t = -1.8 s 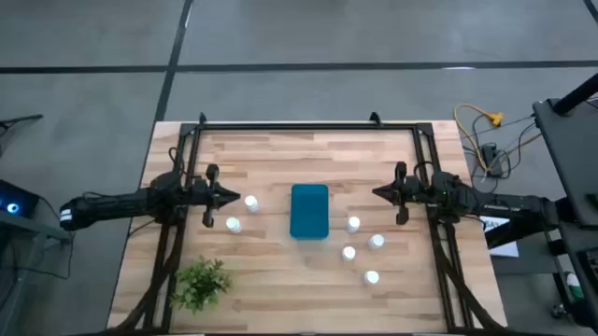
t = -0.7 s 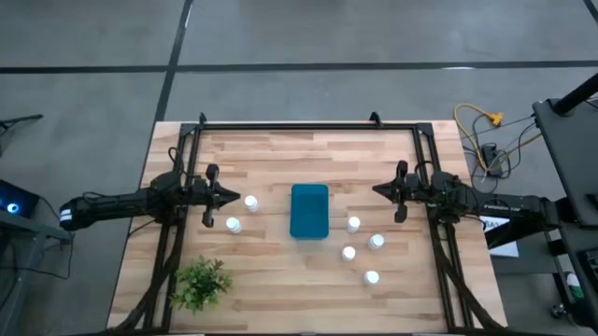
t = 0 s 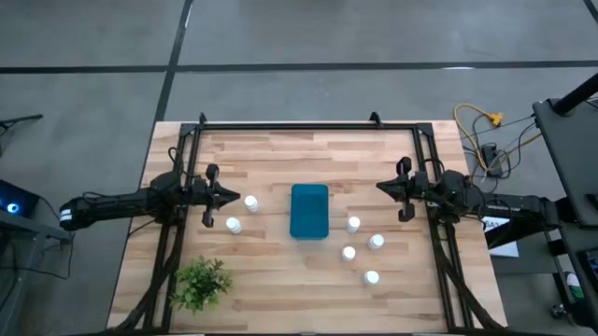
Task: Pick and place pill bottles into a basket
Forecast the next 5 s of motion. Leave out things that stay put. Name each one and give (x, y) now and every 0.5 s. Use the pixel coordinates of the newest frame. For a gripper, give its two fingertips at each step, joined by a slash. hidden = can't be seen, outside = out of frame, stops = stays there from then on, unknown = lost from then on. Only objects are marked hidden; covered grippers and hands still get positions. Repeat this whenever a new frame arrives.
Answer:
robot's right gripper: (376, 185)/(376, 185) (378, 187)/(378, 187) (372, 189)/(372, 189) (368, 196)/(368, 196) (364, 200)/(364, 199) (367, 210)/(364, 198) (368, 223)/(362, 206) (364, 228)/(356, 211) (357, 234)/(349, 220) stops

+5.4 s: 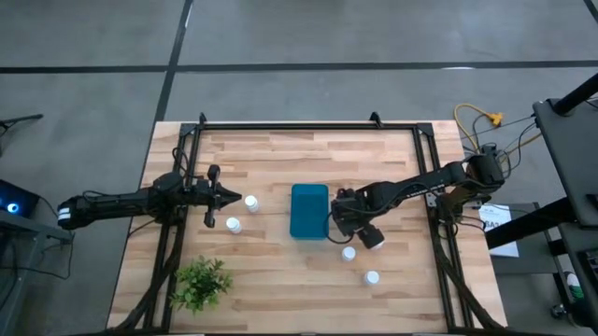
robot's right gripper: (355, 232)/(347, 220) (354, 231)/(347, 219) (355, 230)/(348, 219) (355, 227)/(351, 220) (346, 215)/(342, 208) (337, 199)/(333, 191) (324, 199)/(320, 191) stops

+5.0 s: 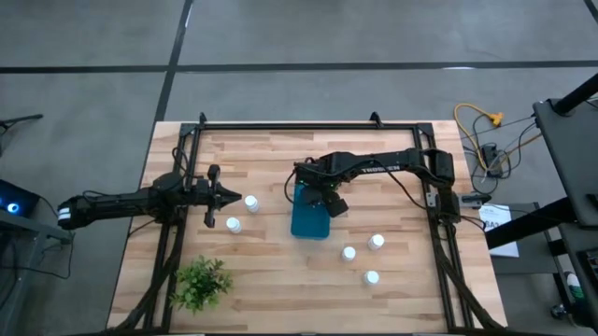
robot's right gripper: (323, 199)/(318, 191) (324, 199)/(319, 191) (324, 201)/(319, 191) (325, 200)/(319, 190) (326, 197)/(320, 186) (335, 208)/(329, 196) (342, 238)/(335, 226) (348, 254)/(340, 242) (353, 262)/(344, 250) (353, 262)/(344, 251) (351, 256)/(343, 245)

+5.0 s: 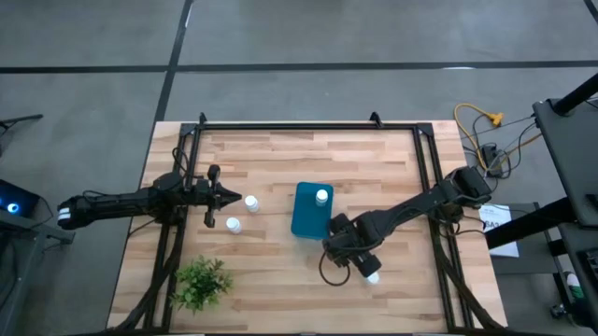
robot's right gripper: (351, 256)/(343, 245) (350, 258)/(342, 247) (350, 259)/(342, 248) (350, 257)/(345, 249) (347, 251)/(342, 243) (336, 233)/(331, 225) (325, 208)/(323, 200) (320, 194)/(319, 185) (311, 187)/(310, 179) (306, 187)/(305, 178) (306, 192)/(304, 184)

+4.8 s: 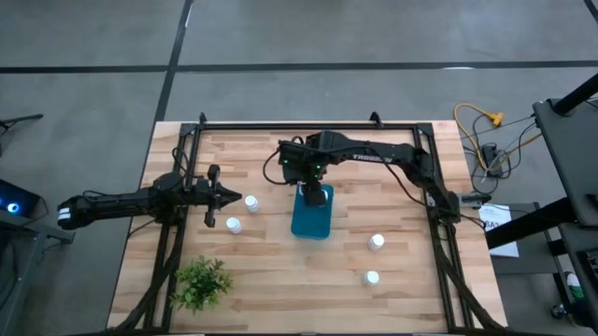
robot's right gripper: (305, 189)/(304, 181) (307, 194)/(305, 186) (307, 196)/(305, 189) (306, 198)/(305, 190) (305, 199)/(302, 186) (304, 191)/(302, 178) (298, 197)/(294, 182) (316, 218)/(311, 202) (341, 236)/(338, 219) (364, 262)/(360, 246) (377, 280)/(373, 264)

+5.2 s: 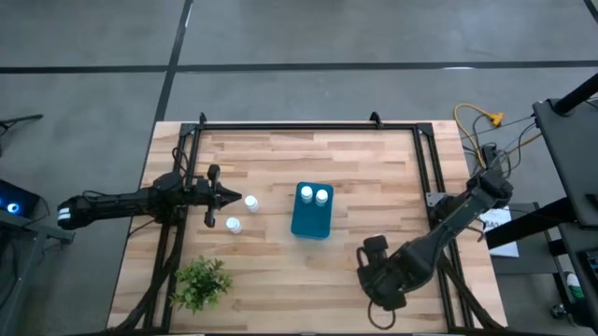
robot's right gripper: (375, 284)/(370, 268) (375, 285)/(370, 270) (375, 286)/(370, 272) (374, 285)/(369, 271) (372, 285)/(367, 271) (369, 281)/(365, 271) (363, 267)/(359, 257) (354, 242)/(351, 232) (346, 217)/(344, 207) (332, 210)/(331, 200) (313, 208)/(311, 199)

